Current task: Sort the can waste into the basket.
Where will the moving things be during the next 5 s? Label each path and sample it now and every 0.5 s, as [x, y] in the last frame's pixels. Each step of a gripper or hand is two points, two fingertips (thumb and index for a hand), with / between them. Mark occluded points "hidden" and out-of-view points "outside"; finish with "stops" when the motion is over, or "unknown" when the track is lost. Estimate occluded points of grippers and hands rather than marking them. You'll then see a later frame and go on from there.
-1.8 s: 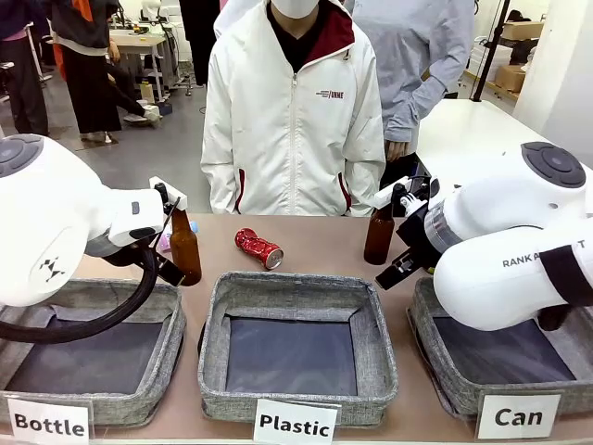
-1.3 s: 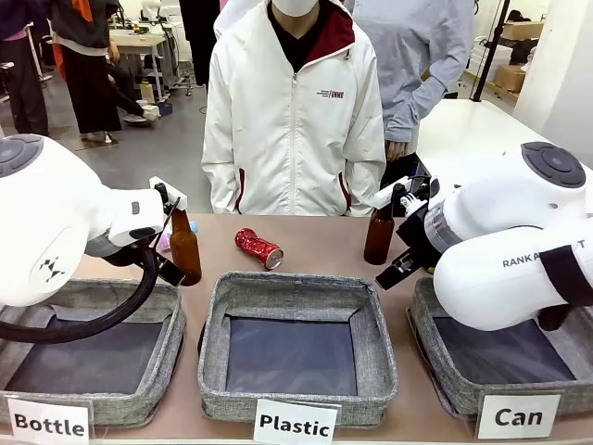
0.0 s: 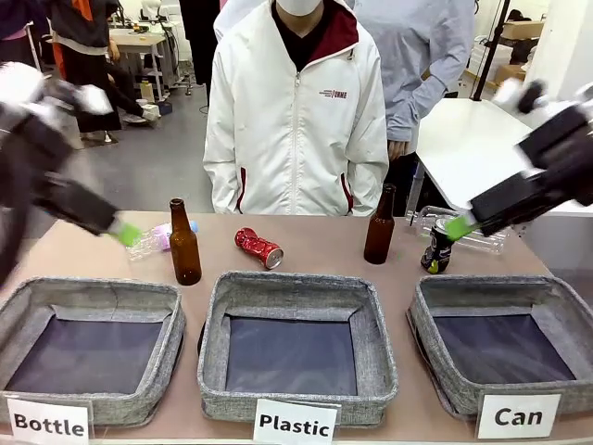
small plastic bottle with pink label: [159, 240] [159, 240] [159, 240] [159, 240] [159, 240] [155, 233] [151, 189] [175, 152] [253, 278] [253, 332] [257, 355]
hand on the left: outside outside outside outside [189, 210]/[170, 224] [166, 219]/[143, 228] [160, 190]/[128, 185] [201, 159]/[170, 133] [277, 273]/[260, 271] [277, 292]/[260, 308] [285, 184]/[283, 199]
robot's left gripper: [142, 243]/[112, 232] outside outside outside outside outside outside outside outside outside outside
robot's right gripper: [476, 234]/[444, 234] outside outside outside outside [590, 233]/[585, 224] [532, 217]/[534, 237] [516, 209]/[520, 231] [475, 216]/[478, 241] [456, 232]/[460, 255] [445, 237]/[449, 260]

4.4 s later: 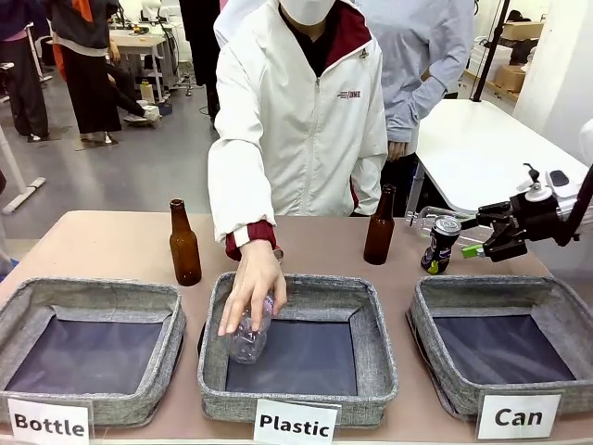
small plastic bottle with pink label: [252, 327] [256, 350] [259, 356] stops
crushed black can: [440, 246] [440, 246] [440, 246] [440, 246] [440, 248] [451, 221] [516, 199] [554, 234] [582, 282] [549, 307] [500, 326]
large clear plastic bottle: [461, 230] [461, 230] [461, 230] [461, 230] [461, 230] [461, 230] [461, 230] [462, 213] [463, 192] [411, 217] [346, 255]
hand on the left: [275, 313]/[256, 330] [284, 205]/[278, 221] [274, 176]/[274, 190] [267, 170]/[269, 184] [267, 171]/[270, 185] [279, 171]/[282, 185] [291, 171]/[294, 185] [292, 172]/[294, 187] [290, 175]/[292, 189] [285, 176]/[286, 189] [278, 177]/[279, 190]
hand on the right: outside outside outside outside outside outside [390, 190]/[403, 194] [410, 194]/[427, 195] [434, 198]/[457, 196] [388, 217]/[415, 214] [324, 238]/[354, 235]
robot's right gripper: [459, 229]/[463, 253] [447, 237]/[451, 260] [438, 233]/[439, 255] [429, 242]/[429, 248] [428, 241]/[429, 250] [432, 222]/[434, 231] [493, 170]/[503, 183] [581, 274]/outside outside [585, 307]/outside [573, 290]/outside

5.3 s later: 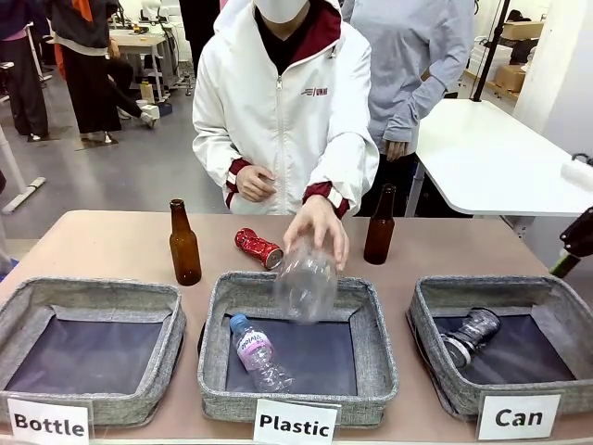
small plastic bottle with pink label: [260, 356] [253, 354] [245, 352] stops
crushed black can: [471, 337] [483, 345] [495, 352] [500, 355] stops
large clear plastic bottle: [307, 277] [302, 307] [298, 336] [296, 348] stops
hand on the left: [274, 178]/[275, 190] [272, 177]/[274, 190] [270, 176]/[274, 189] [265, 176]/[268, 189] [258, 178]/[260, 189] [257, 177]/[260, 188] [269, 177]/[271, 188] [274, 177]/[274, 188] [219, 195]/[209, 209] [213, 227]/[191, 239] [196, 259]/[168, 271]
hand on the right: [285, 251]/[318, 248] [278, 218]/[296, 219] [271, 184]/[275, 191] outside outside outside outside outside outside outside outside
robot's left gripper: outside outside outside outside outside outside outside outside [11, 179]/outside [81, 178]/[51, 194] [62, 160]/[36, 183]
robot's right gripper: [558, 277]/outside [557, 249]/outside [556, 225]/[587, 199] [537, 230]/[560, 197] [543, 230]/[567, 197] stops

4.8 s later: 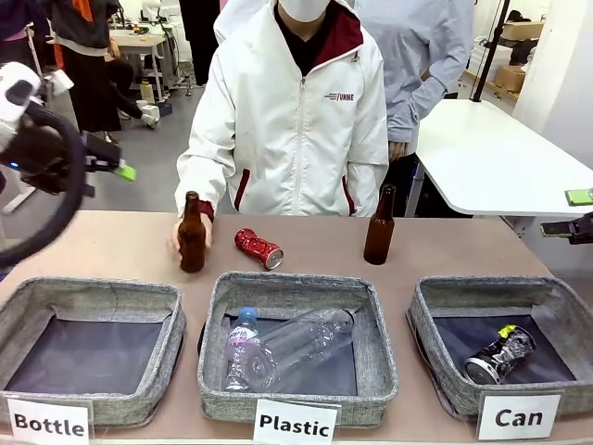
brown glass bottle: [192, 235] [161, 281] [130, 327] [120, 347] stops
brown glass bottle: [380, 227] [380, 227] [380, 227] [380, 227] [380, 227] [380, 227] [380, 227] [380, 227] [357, 213] [319, 189] [293, 176]
hand on the left: [208, 246]/[181, 258] [177, 280]/[149, 290] [146, 314]/[117, 323] [155, 281]/[132, 290] [219, 217]/[209, 224] [269, 166]/[270, 172] [264, 166]/[266, 172] [276, 166]/[278, 172] [284, 174]/[285, 181] [287, 186]/[287, 197] [284, 192]/[288, 201]
hand on the right: outside outside outside outside outside outside [346, 212]/[355, 215] [358, 217]/[381, 225] [344, 212]/[364, 222] [312, 200]/[314, 208] [296, 192]/[288, 200]
robot's left gripper: [130, 177]/[94, 192] outside outside [22, 178]/[5, 206] outside outside [33, 180]/[4, 203] [182, 217]/[137, 219] [193, 218]/[149, 220] [218, 204]/[178, 205] [197, 180]/[164, 186]

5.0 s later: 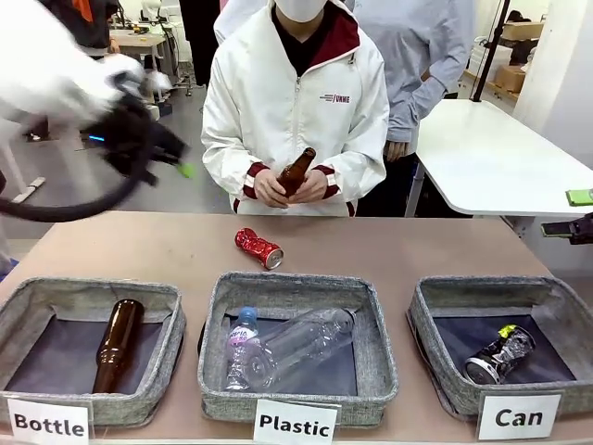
brown glass bottle: [293, 176] [221, 190] [90, 302] [83, 323] [77, 343] stops
hand on the left: [284, 192]/[288, 201] [219, 181]/[214, 212] [118, 286]/[72, 289] [148, 231]/[122, 241] [179, 176]/[172, 193] outside outside outside outside outside outside
hand on the right: [296, 192]/[288, 200] [327, 193]/[325, 200] [348, 216]/[358, 220] outside outside outside outside outside outside outside outside
robot's left gripper: [197, 180]/[164, 186] [3, 160]/outside [31, 150]/[19, 177] outside outside outside [131, 198]/[86, 197] [234, 222]/[190, 217] [254, 241]/[211, 236] [257, 244]/[213, 241] [279, 234]/[233, 246]

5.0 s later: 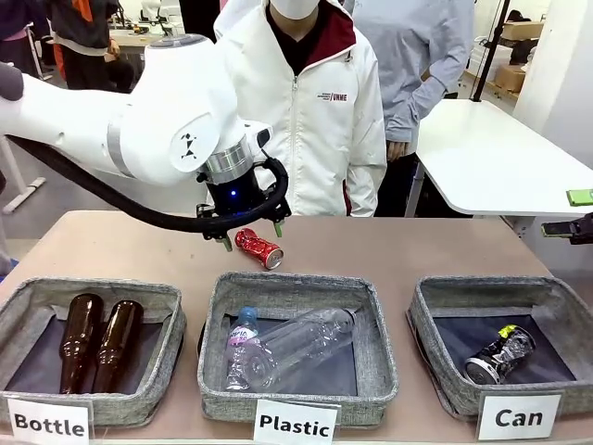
robot's left gripper: [279, 234]/[233, 246] [286, 230]/[245, 244] [287, 230]/[248, 247] [291, 224]/[258, 249] [289, 232]/[257, 256] [280, 234]/[250, 257] [274, 236]/[245, 258] [274, 241]/[245, 261] [282, 248]/[253, 267] [280, 247]/[251, 265] [277, 242]/[249, 260]

